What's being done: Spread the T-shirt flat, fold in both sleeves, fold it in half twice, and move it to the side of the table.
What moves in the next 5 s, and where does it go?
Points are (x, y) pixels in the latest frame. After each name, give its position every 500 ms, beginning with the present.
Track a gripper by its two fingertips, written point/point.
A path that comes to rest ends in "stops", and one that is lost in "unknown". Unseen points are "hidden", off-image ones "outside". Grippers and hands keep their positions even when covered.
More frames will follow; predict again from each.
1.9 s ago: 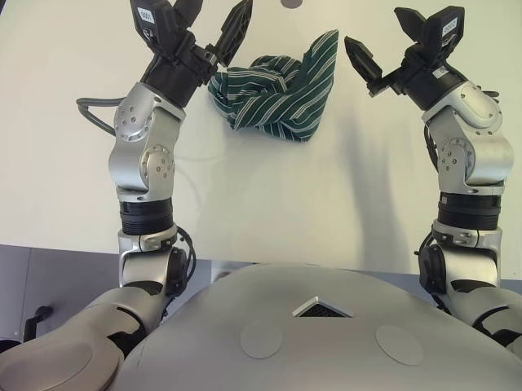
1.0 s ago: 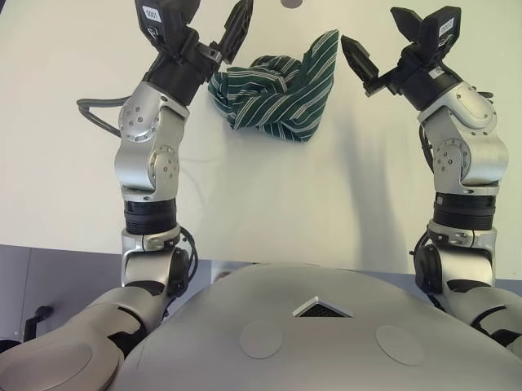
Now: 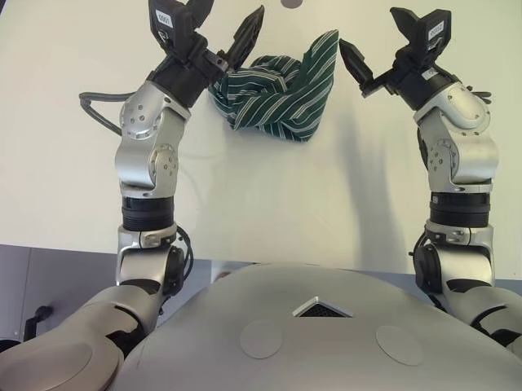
green striped T-shirt: (280, 95) (280, 95) (280, 95) (279, 96) (279, 97) (279, 98) (271, 114) (269, 118) (271, 113) stops
left gripper: (217, 0)/(263, 6) (235, 3)/(274, 31) (261, 103)/(275, 143) (250, 94)/(266, 134) (240, 85)/(257, 125) (229, 77)/(248, 116) (234, 116)/(234, 160) (224, 101)/(229, 145) (220, 93)/(226, 133) stops
right gripper: (390, 9)/(339, 39) (392, 3)/(339, 35) (320, 68)/(301, 123) (320, 71)/(300, 125) (321, 74)/(298, 128) (321, 77)/(297, 130) (320, 12)/(289, 75) (306, 37)/(296, 102) (319, 36)/(306, 104) (324, 63)/(314, 112) (321, 70)/(313, 94)

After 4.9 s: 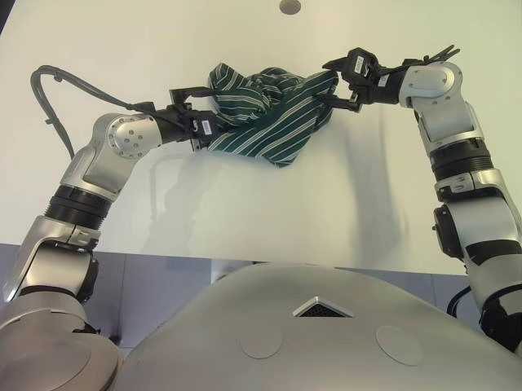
green striped T-shirt: (272, 113) (272, 114) (272, 114) (273, 114) (275, 115) (271, 134) (270, 153) (272, 162) (272, 154) (271, 112) (270, 108)
left gripper: (222, 92)/(228, 133) (223, 92)/(228, 133) (223, 92)/(229, 133) (221, 90)/(229, 130) (218, 88)/(229, 127) (207, 101)/(217, 146) (199, 124)/(206, 176) (206, 137)/(212, 190) (213, 106)/(226, 156) (182, 56)/(206, 108) (193, 94)/(207, 145)
right gripper: (322, 67)/(313, 96) (314, 82)/(312, 88) (315, 84)/(311, 97) (321, 109)/(316, 123) (327, 141)/(323, 152) (331, 175)/(332, 186) (331, 169)/(334, 181) (324, 135)/(325, 146) (323, 134)/(324, 143) (345, 97)/(345, 108) (336, 128)/(337, 145)

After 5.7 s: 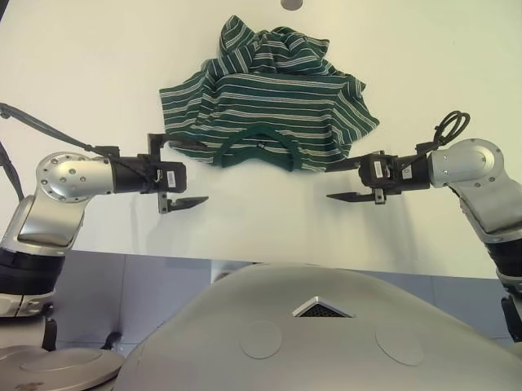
green striped T-shirt: (269, 103) (269, 103) (269, 103) (266, 75) (262, 38) (265, 9) (277, 6) (264, 22) (251, 50) (274, 9) (268, 16)
left gripper: (208, 146)/(209, 198) (204, 140)/(208, 175) (210, 149)/(209, 161) (171, 45)/(173, 54) outside outside outside outside outside outside outside
right gripper: (324, 170)/(326, 196) (327, 161)/(327, 172) (326, 157)/(326, 162) (362, 71)/(361, 80) outside outside outside outside outside outside outside

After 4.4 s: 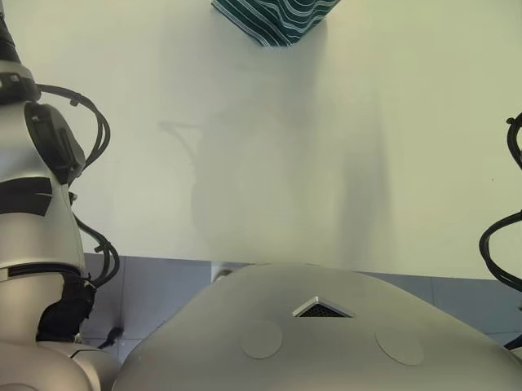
green striped T-shirt: (276, 7) (268, 16) hidden (290, 77) (288, 104) (287, 123) (285, 127) (283, 133) (280, 137) (277, 135) (283, 124)
left gripper: outside outside outside (228, 116)/(226, 125) (234, 162)/(231, 171) (229, 188)/(225, 204) (223, 185)/(219, 205) (223, 184)/(221, 203) (219, 181)/(220, 198) (202, 167)/(204, 185) (197, 132)/(202, 155)
right gripper: outside outside outside (391, 80)/(394, 89) (369, 149)/(372, 156) (368, 182)/(370, 196) (387, 147)/(384, 166) (402, 102)/(393, 120) (398, 62)/(386, 78) (319, 39)/(308, 54) (353, 23)/(337, 31)

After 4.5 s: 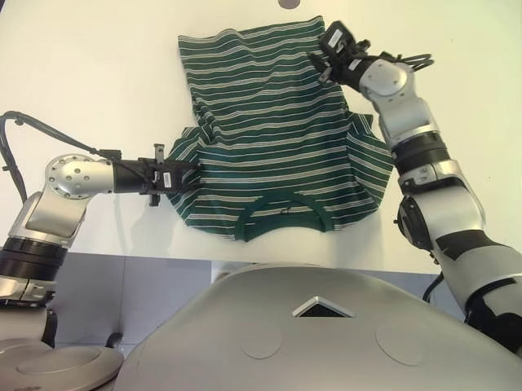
green striped T-shirt: (277, 135) (283, 124) (289, 113) (292, 108) (292, 108) (292, 108) (292, 108) (293, 108) (297, 107) (300, 107) (301, 107)
left gripper: (202, 167)/(204, 185) (197, 132)/(202, 155) (191, 97)/(201, 126) (163, 97)/(168, 130) (154, 115)/(156, 145) (164, 116)/(166, 141) (170, 118)/(170, 132) (184, 123)/(184, 131) (208, 116)/(213, 133) (232, 109)/(242, 134) (223, 92)/(234, 123)
right gripper: (319, 39)/(308, 54) (353, 23)/(337, 31) (386, 7)/(366, 9) (446, 0)/(411, 0) (475, 0)/(431, 0) (467, 0)/(424, 0) (460, 0)/(418, 0) (456, 0)/(416, 5) (451, 0)/(413, 15) (446, 0)/(410, 25) (434, 109)/(422, 137)

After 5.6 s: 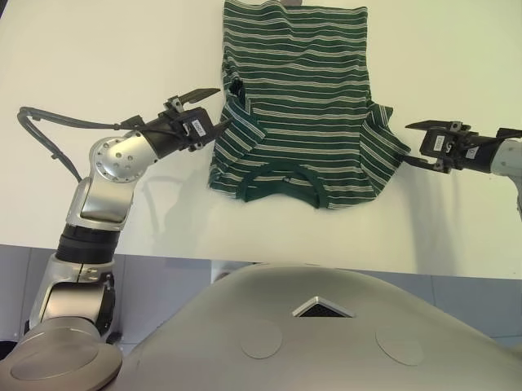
left gripper: (221, 90)/(232, 121) (221, 93)/(232, 123) (220, 96)/(232, 125) (221, 95)/(232, 125) (221, 92)/(232, 122) (222, 93)/(234, 122) (222, 102)/(232, 132) (213, 147)/(217, 179) (219, 165)/(220, 198) (225, 173)/(225, 189) (229, 176)/(228, 183)
right gripper: (405, 127)/(396, 156) (414, 133)/(404, 160) (423, 138)/(413, 165) (419, 142)/(414, 160) (407, 144)/(409, 150) (367, 138)/(370, 146) (350, 145)/(354, 157) (377, 167)/(377, 192) (375, 174)/(371, 205) (368, 175)/(366, 196) (371, 181)/(370, 191)

